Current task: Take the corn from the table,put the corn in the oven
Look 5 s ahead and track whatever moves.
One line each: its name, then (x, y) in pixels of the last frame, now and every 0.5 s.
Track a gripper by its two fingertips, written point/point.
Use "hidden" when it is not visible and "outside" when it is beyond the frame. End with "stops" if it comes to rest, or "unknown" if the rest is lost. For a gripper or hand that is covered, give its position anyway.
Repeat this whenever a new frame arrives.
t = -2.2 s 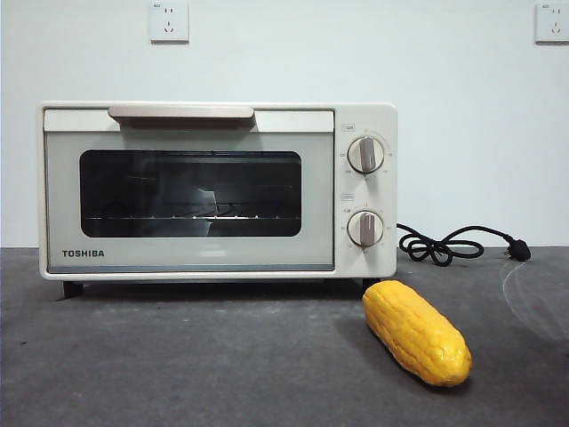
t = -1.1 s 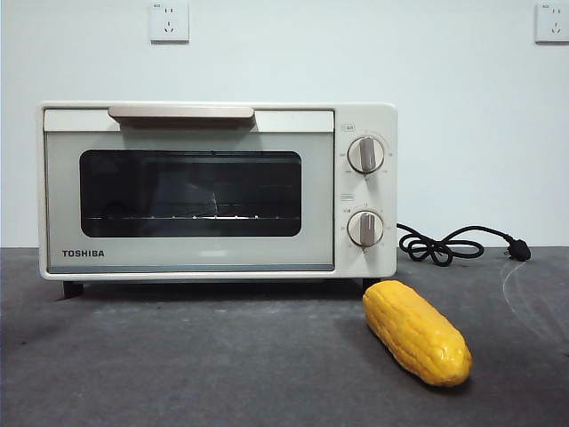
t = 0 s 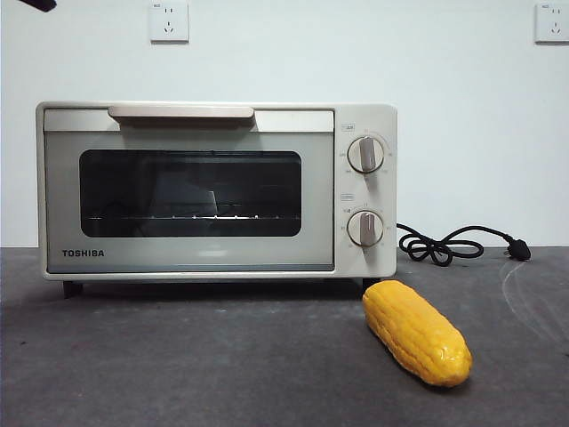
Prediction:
yellow corn cob: (416, 334) (416, 334) (416, 334) (416, 334) (416, 334) (419, 324) (361, 105) hidden hidden hidden hidden
oven door with glass window: (189, 189) (189, 189) (189, 189) (189, 189) (189, 189) (189, 189) (189, 189) (189, 189) (189, 189) (185, 190) (179, 194)
left gripper: (47, 11)/(55, 5) (72, 15)/(81, 10) (75, 14)/(84, 9) (75, 14)/(84, 9) (73, 17)/(81, 12) (75, 17)/(83, 12) (117, 23)/(123, 18) (148, 66)/(154, 61) (155, 102)/(162, 98) (146, 116)/(153, 111) (133, 125)/(140, 120)
right gripper: outside outside (392, 114)/(458, 148) (378, 230)/(459, 247) (374, 311)/(456, 316) (392, 314)/(438, 307) (364, 94)/(401, 93) outside outside outside outside

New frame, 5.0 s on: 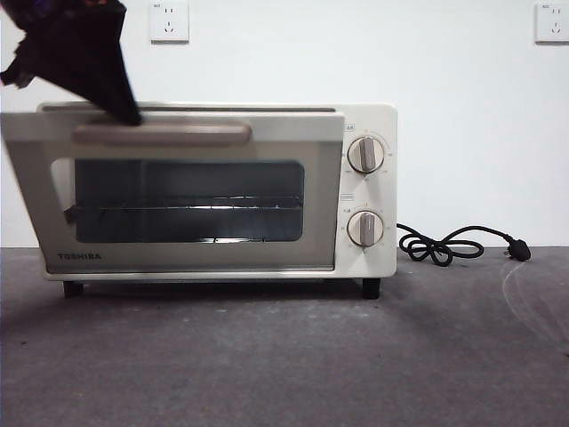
yellow corn cob: hidden hidden hidden (158, 30) (145, 110) (183, 184) (198, 196) (196, 206) stops
oven door with glass window: (179, 190) (173, 287) (176, 297) stops
left gripper: (134, 125)/(141, 120) (104, 120)/(114, 115) outside outside outside outside outside outside outside outside (52, 67)/(61, 60)
right gripper: outside outside outside (137, 12)/(180, 19) (133, 115)/(163, 100) (176, 190)/(193, 176) (195, 203)/(198, 185) (181, 201)/(157, 175) (139, 174)/(100, 149) outside outside

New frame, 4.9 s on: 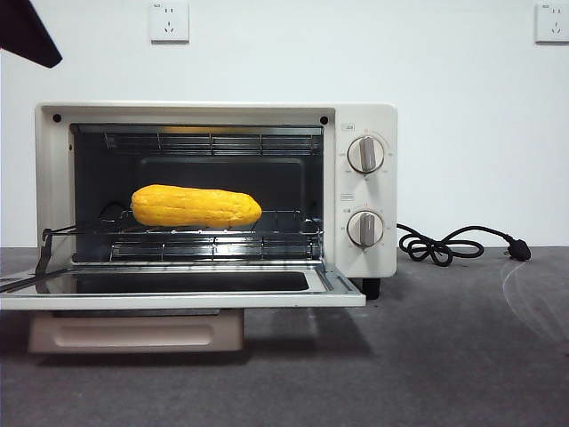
yellow corn cob: (196, 206) (196, 206) (196, 206) (196, 206) (197, 203) (207, 199) stops
oven door with glass window: (176, 297) (176, 297) (176, 297) (176, 297) (176, 283) (185, 218) (190, 189) stops
left gripper: (52, 67)/(61, 60) outside outside outside outside (33, 106)/(37, 101) (25, 56)/(30, 51) outside outside outside outside

